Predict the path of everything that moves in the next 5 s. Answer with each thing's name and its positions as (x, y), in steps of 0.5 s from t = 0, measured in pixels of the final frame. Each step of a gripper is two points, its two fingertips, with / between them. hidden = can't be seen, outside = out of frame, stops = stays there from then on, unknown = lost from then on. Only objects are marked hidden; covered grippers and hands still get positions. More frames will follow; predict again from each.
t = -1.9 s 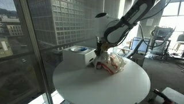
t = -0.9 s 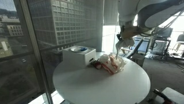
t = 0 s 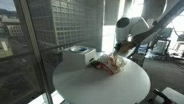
crumpled white cloth: (119, 54) (111, 59) (106, 62) (106, 62) (105, 62) (105, 62) (105, 62) (104, 62) (104, 62) hidden hidden
gripper: (122, 49)/(120, 50) (117, 54)/(116, 55) (110, 57)/(108, 58) (111, 60)/(110, 61) (109, 61)/(108, 62) (110, 63)/(108, 63) (111, 62)/(106, 64) (109, 54)/(102, 57) (103, 56)/(97, 60) (100, 60)/(95, 66) (100, 61)/(96, 67)

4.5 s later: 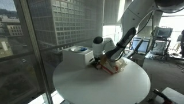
red and green plush toy: (97, 65) (96, 65) (96, 65) (96, 65) (100, 67) (102, 69) (102, 70) (102, 70) (103, 68) (103, 65) (113, 54)
gripper: (100, 60)/(95, 66) (100, 61)/(97, 67) (98, 63)/(95, 66) (97, 64)/(96, 65) (102, 66)/(102, 67) (106, 69)/(103, 71) (107, 68)/(101, 73) (107, 71)/(101, 75) (106, 74)/(104, 76) (105, 65)/(104, 66) (115, 52)/(113, 52)

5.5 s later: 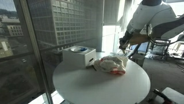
red and green plush toy: (123, 48) (121, 55) (117, 58) (113, 60) stops
gripper: (124, 44)/(122, 45) (123, 53)/(121, 54) (116, 59)/(115, 59) (113, 64)/(112, 64) (113, 62)/(108, 63) (112, 50)/(104, 52) (105, 58)/(97, 61) (98, 65)/(92, 69) (97, 64)/(93, 69) (96, 61)/(96, 67) (93, 62)/(94, 67)

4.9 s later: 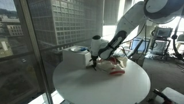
dark T-shaped tool: (92, 67) (91, 67) (91, 66) (91, 65) (98, 58) (114, 58) (117, 62) stops
gripper: (93, 61)/(94, 67) (92, 63)/(93, 69) (91, 67)/(92, 70) (90, 65)/(90, 67) (98, 55)/(97, 57) (113, 55)/(111, 57) (116, 59)/(114, 61) (113, 58)/(111, 60) (114, 58)/(111, 61) (112, 54)/(107, 58) (109, 61)/(103, 65)

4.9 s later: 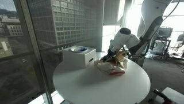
gripper: (109, 58)/(104, 62) (109, 66)/(103, 69) (106, 68)/(104, 70) (106, 67)/(106, 67) (103, 63)/(102, 63) (103, 59)/(101, 58) (107, 63)/(101, 63) (107, 66)/(100, 66) (106, 68)/(101, 68) (103, 69)/(102, 69) (103, 64)/(102, 64)

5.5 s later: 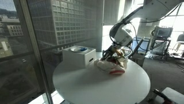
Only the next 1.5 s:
crumpled white cloth: (106, 65) (105, 64) (104, 63) (103, 62)
gripper: (103, 61)/(102, 61) (101, 55)/(100, 54) (105, 55)/(103, 54) (115, 56)/(108, 56)

